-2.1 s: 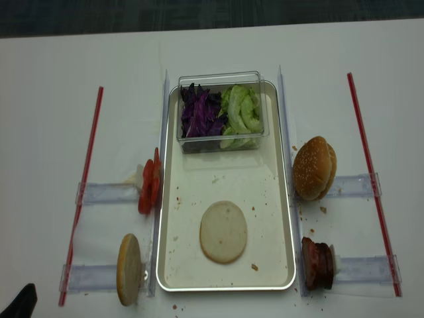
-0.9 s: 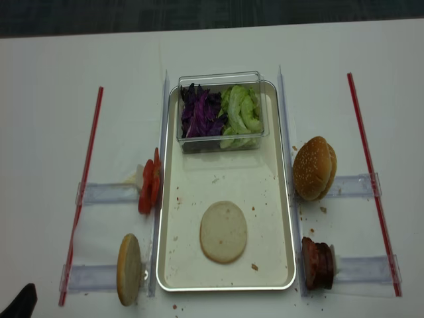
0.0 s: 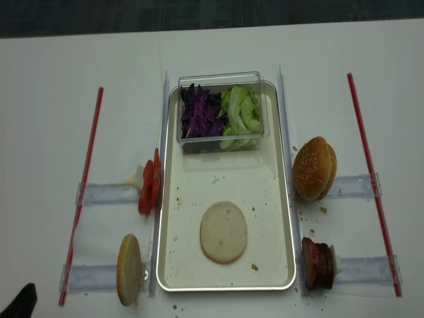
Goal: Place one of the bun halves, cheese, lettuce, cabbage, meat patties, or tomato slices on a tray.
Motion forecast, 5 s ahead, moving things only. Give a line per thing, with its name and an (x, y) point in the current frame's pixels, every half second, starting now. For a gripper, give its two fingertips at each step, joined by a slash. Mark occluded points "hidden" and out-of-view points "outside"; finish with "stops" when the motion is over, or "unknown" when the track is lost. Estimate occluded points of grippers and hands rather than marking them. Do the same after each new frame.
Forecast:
right gripper: outside outside outside (405, 209)/(423, 211) (388, 157)/(422, 157) (370, 112)/(407, 111) (352, 77)/(386, 75) (329, 67)/(360, 64) (301, 74)/(331, 69) (253, 89)/(281, 80) (231, 106)/(257, 97)

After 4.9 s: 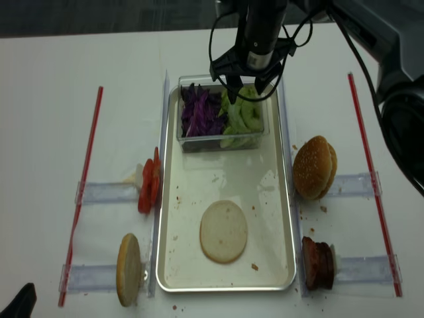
green lettuce leaf: (240, 111) (240, 111) (240, 111) (241, 111) (241, 112) (241, 113) (241, 113) (240, 105) (240, 94) (244, 94) (257, 112)
right gripper: (233, 104)/(259, 95) (224, 114)/(249, 105) (226, 116)/(250, 109) (232, 118)/(255, 112) (233, 120)/(254, 115) (235, 120)/(252, 116) (240, 119)/(246, 118) (241, 107)/(244, 107) (240, 92)/(243, 91) (245, 92)/(247, 92) (259, 111)/(262, 110)

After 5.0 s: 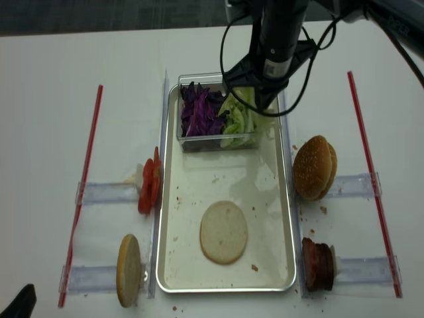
green lettuce leaf: (258, 113) (272, 157) (256, 191) (238, 206) (229, 219) (224, 229) stops
right gripper: (260, 113)/(263, 112) (273, 158)/(276, 156) (255, 193)/(258, 191) (240, 216)/(242, 214) (231, 230)/(234, 227) (226, 240)/(229, 237) (226, 242)/(230, 236) (226, 248)/(239, 228) (217, 245)/(240, 209) (201, 213)/(226, 177) (210, 195)/(239, 161)

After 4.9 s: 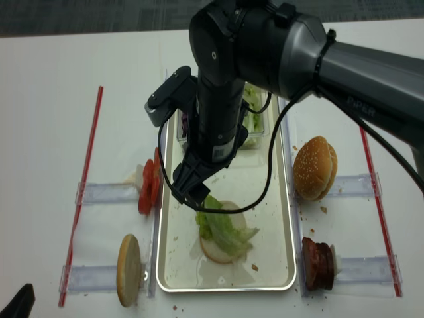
right gripper: (197, 205)/(225, 168) (251, 165)/(283, 140) (304, 125)/(341, 111) (358, 84)/(398, 83) (369, 120)/(408, 119) (378, 158)/(416, 157) (387, 196)/(423, 196) (395, 240)/(423, 242) (405, 268)/(423, 272) outside outside

